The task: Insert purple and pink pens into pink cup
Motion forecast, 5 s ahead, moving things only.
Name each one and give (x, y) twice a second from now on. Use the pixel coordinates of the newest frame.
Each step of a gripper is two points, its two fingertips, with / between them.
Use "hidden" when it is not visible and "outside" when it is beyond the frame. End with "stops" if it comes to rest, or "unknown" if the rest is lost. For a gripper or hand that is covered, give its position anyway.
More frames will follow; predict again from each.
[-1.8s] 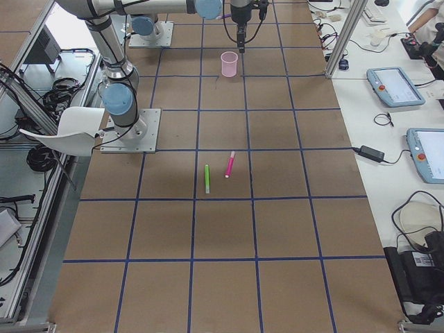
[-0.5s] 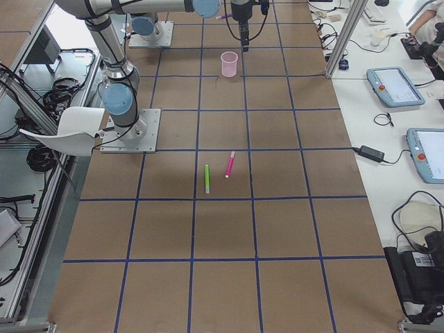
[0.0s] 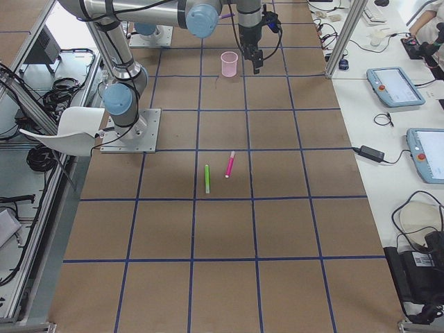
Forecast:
robot's left gripper: outside outside outside outside/(236, 1) (228, 0)/(236, 7) (228, 7)/(235, 14) (229, 11)/(236, 17) (230, 13)/(236, 18) (230, 15)/(234, 18) (230, 17)/(231, 18) (233, 12)/(234, 13)
robot's right gripper: (248, 59)/(256, 72) (245, 94)/(260, 107) (242, 129)/(262, 140) (225, 157)/(245, 164) (219, 159)/(239, 164) (223, 170)/(240, 172) (225, 172)/(239, 174) (228, 174)/(234, 174) (228, 173)/(233, 174) (232, 163)/(238, 163) (235, 124)/(240, 125)

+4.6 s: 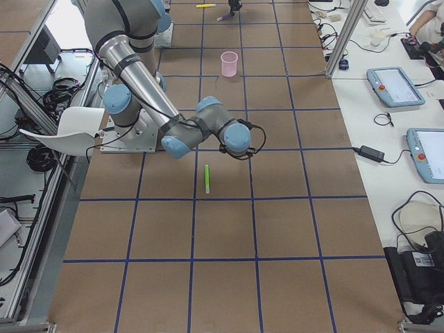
purple pen: (225, 17) hidden hidden hidden hidden hidden hidden hidden hidden hidden (245, 36)
robot's left gripper: (230, 16)/(231, 18) (235, 7)/(236, 9) outside/(240, 1) outside/(241, 0) outside/(241, 0) outside/(241, 0) outside outside (262, 7)/(263, 8) (256, 27)/(257, 28) (248, 38)/(249, 39)
robot's right gripper: (234, 153)/(240, 154) (234, 111)/(240, 112) (229, 73)/(234, 75) (221, 57)/(226, 58) (222, 56)/(226, 56) (226, 60)/(231, 60) (226, 55)/(241, 55) (232, 48)/(247, 50) (230, 46)/(243, 54) (232, 38)/(236, 50) (234, 36)/(235, 49)

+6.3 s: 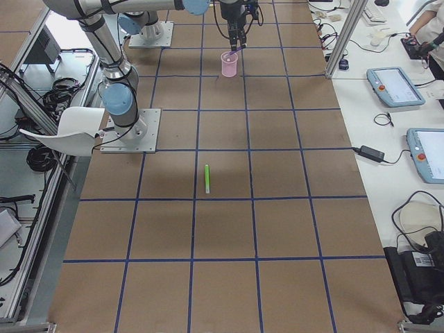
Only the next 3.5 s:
purple pen: (234, 51) (234, 53) (233, 56) (231, 59) stops
robot's left gripper: (242, 47)/(243, 49) (242, 50)/(243, 52) (240, 49)/(242, 54) (241, 44)/(244, 52) (247, 24)/(252, 33) outside/(246, 7) outside outside

